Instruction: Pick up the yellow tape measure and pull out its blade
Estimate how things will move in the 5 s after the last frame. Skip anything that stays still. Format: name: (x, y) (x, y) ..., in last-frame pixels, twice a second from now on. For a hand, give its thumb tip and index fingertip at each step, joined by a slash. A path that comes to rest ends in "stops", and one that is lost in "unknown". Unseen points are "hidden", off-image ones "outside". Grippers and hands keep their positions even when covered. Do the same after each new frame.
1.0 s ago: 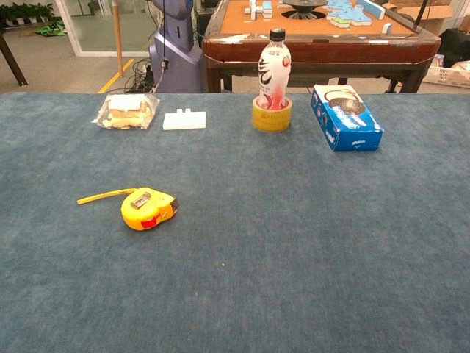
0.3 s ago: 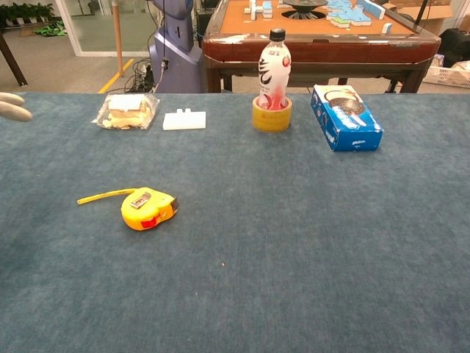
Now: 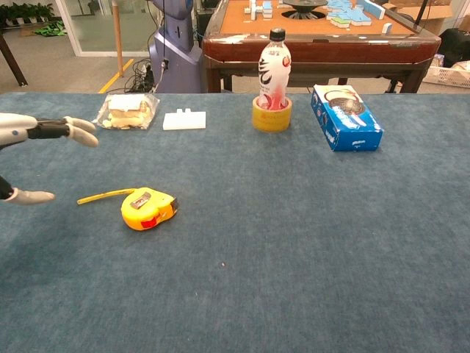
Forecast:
yellow tape measure: (148, 208) (148, 208) (148, 208) (148, 208) (150, 205) (150, 171) (156, 141) (169, 117) (179, 113) (187, 114) (187, 115)
left robot hand: (54, 197)/(97, 144) (104, 212)/(148, 168) (121, 222)/(163, 180) (125, 227)/(162, 193) (132, 222)/(163, 191) (134, 191)/(162, 154) (141, 166)/(167, 121) (154, 146)/(178, 94) (165, 143)/(189, 89) (171, 145)/(197, 89) (172, 145)/(197, 90)
right robot hand: outside outside outside outside outside outside (422, 102)/(407, 62) (305, 119)/(283, 80) (256, 119)/(239, 82) (236, 119)/(222, 86) (228, 126)/(215, 90)

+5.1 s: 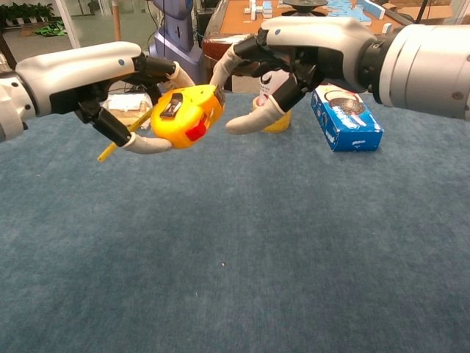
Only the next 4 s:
yellow tape measure: (187, 115) (178, 120) (177, 121) (175, 121) (176, 119) (164, 121) (131, 135) (100, 149) (89, 153)
left robot hand: (172, 145)/(197, 90) (163, 148)/(188, 95) (162, 149)/(187, 97) (160, 149)/(185, 98) (161, 146)/(186, 94) (150, 148)/(175, 98) (118, 160)/(143, 114) (87, 173)/(113, 127) (74, 176)/(101, 132)
right robot hand: (226, 127)/(214, 90) (231, 129)/(227, 111) (231, 128)/(234, 113) (235, 125)/(243, 113) (236, 109)/(245, 105) (249, 99)/(256, 96) (294, 86)/(300, 83) (360, 61)/(364, 57) (411, 38)/(416, 34)

